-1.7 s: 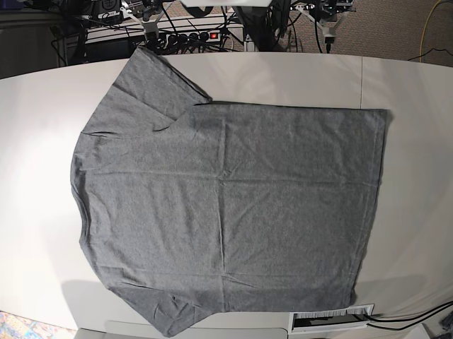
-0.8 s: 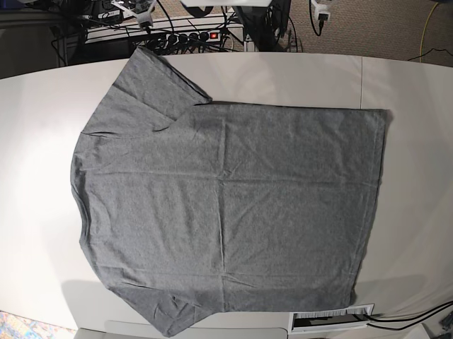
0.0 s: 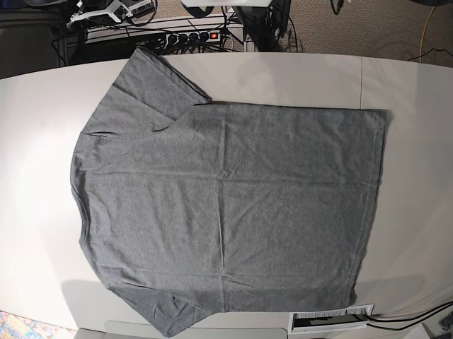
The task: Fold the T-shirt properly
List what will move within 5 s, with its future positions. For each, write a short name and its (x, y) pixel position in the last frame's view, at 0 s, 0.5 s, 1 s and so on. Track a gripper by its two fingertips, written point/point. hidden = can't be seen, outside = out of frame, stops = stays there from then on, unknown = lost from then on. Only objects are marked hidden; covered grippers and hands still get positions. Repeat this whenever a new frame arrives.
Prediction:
robot's left gripper: outside (351, 25)/(350, 24) (340, 68)/(340, 67) (370, 104)/(365, 94) (357, 113)/(355, 102) (361, 129)/(360, 119) (364, 117)/(363, 116) (356, 103)/(356, 102) (356, 103)/(356, 102) (356, 100)/(356, 99) (355, 96)/(355, 95)
robot's right gripper: (100, 11)/(100, 11) (91, 43)/(91, 44) (97, 71)/(97, 72) (99, 76)/(97, 78) (105, 69)/(99, 77) (101, 72)/(95, 79) (122, 50)/(113, 67) (134, 55)/(124, 73) (129, 44)/(120, 62) (127, 47)/(127, 47) (147, 32)/(136, 52)

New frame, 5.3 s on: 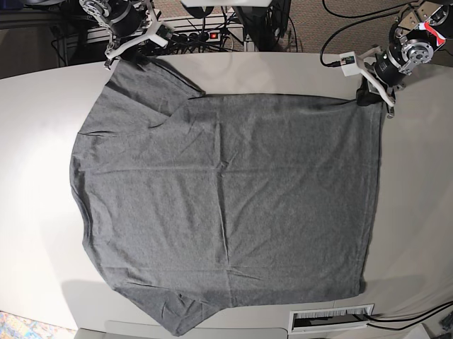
grey T-shirt: (220, 190) (220, 190) (220, 190) (220, 190) (220, 190) (222, 174) (230, 160) (231, 167) (226, 189) (229, 206) (229, 206)
robot's left gripper: (355, 96)/(355, 95) (355, 96)/(355, 95) (355, 96)/(355, 95) (355, 96)/(355, 95) (355, 96)/(355, 95) (358, 83)/(358, 82) (371, 63)/(371, 63) (364, 91)/(364, 90) (366, 160)/(365, 159) (383, 198)/(383, 197) (376, 199)/(376, 199)
robot's right gripper: (148, 41)/(137, 59) (136, 42)/(125, 61) (135, 48)/(123, 67) (124, 45)/(112, 63) (119, 54)/(118, 55) (121, 24)/(121, 25) (109, 39)/(109, 40) (82, 79)/(81, 80) (80, 126)/(79, 127) (64, 166)/(63, 167) (83, 187)/(82, 188)

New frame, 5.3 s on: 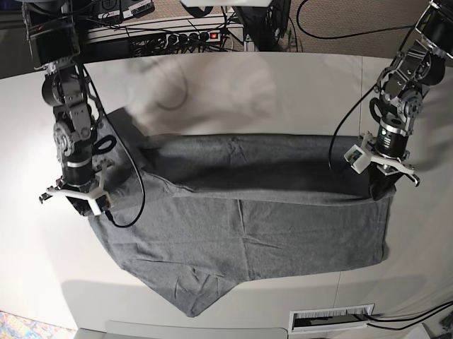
grey T-shirt: (229, 206) (229, 207) (229, 208) (229, 208) (228, 206) (225, 197) (221, 172) (222, 148) (224, 140) (223, 138) (222, 137)
robot's left gripper: (375, 202)/(374, 201) (370, 198)/(370, 198) (375, 199)/(368, 194) (360, 190)/(359, 189) (347, 171)/(347, 170) (341, 154)/(341, 153) (347, 118)/(347, 118) (356, 67)/(356, 66) (369, 108)/(369, 107) (374, 177)/(374, 176) (399, 203)/(388, 196)
robot's right gripper: (76, 206)/(75, 207) (86, 210)/(83, 211) (88, 201)/(76, 206) (118, 198)/(117, 199) (124, 173)/(124, 173) (117, 160)/(116, 160) (108, 121)/(108, 122) (104, 101)/(104, 101) (103, 100)/(103, 100) (85, 150)/(85, 151) (78, 176)/(65, 182)

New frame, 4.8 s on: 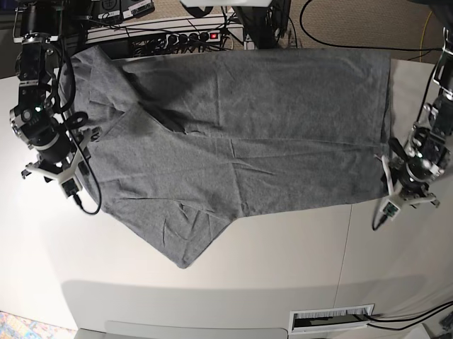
robot's left gripper: (397, 205)/(386, 197) (394, 191)/(383, 185) (372, 194)/(371, 194) (375, 203)/(375, 203) (382, 220)/(373, 214) (383, 212)/(373, 204) (375, 202)/(373, 200) (363, 199)/(362, 198) (339, 194)/(338, 193) (345, 143)/(345, 142) (345, 136)/(345, 135)
robot's right gripper: (83, 166)/(70, 173) (78, 181)/(65, 187) (77, 180)/(64, 186) (78, 182)/(65, 188) (77, 181)/(64, 187) (77, 180)/(64, 187) (77, 180)/(64, 187) (71, 205)/(57, 211) (82, 226)/(67, 232) (94, 224)/(80, 230) (101, 216)/(87, 223)

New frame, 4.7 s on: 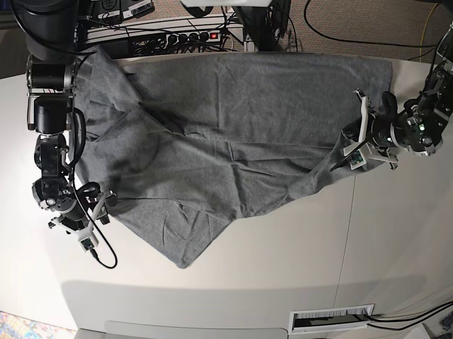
grey T-shirt: (214, 136) (214, 136) (213, 135) (204, 130) (196, 119) (188, 106) (182, 98) stops
robot's left gripper: (345, 136)/(345, 135) (345, 136)/(345, 135) (345, 136)/(344, 135) (341, 136)/(341, 135) (348, 102)/(348, 101) (351, 83)/(351, 81) (352, 83)/(352, 81) (345, 85)/(342, 69) (293, 99)/(293, 99) stops
robot's right gripper: (104, 216)/(90, 222) (100, 205)/(87, 211) (97, 199)/(96, 199) (74, 212)/(73, 212) (53, 175)/(52, 175) (43, 149)/(43, 150) (32, 135)/(31, 136) (37, 123)/(30, 129) (54, 163)/(47, 169) (87, 175)/(78, 180) (81, 160)/(75, 163)

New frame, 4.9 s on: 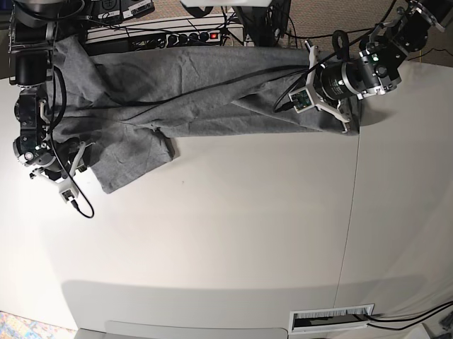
grey T-shirt: (181, 97) (181, 97) (181, 97) (181, 97) (181, 97) (181, 97) (182, 96) (186, 93) stops
robot's right gripper: (82, 161)/(73, 166) (80, 156)/(80, 156) (79, 162)/(78, 163) (106, 169)/(87, 182) (107, 159)/(92, 166) (101, 152)/(100, 153) (103, 145)/(102, 146) (76, 117)/(75, 118) (70, 94)/(69, 95) (62, 92)/(55, 97) (86, 104)/(86, 104)

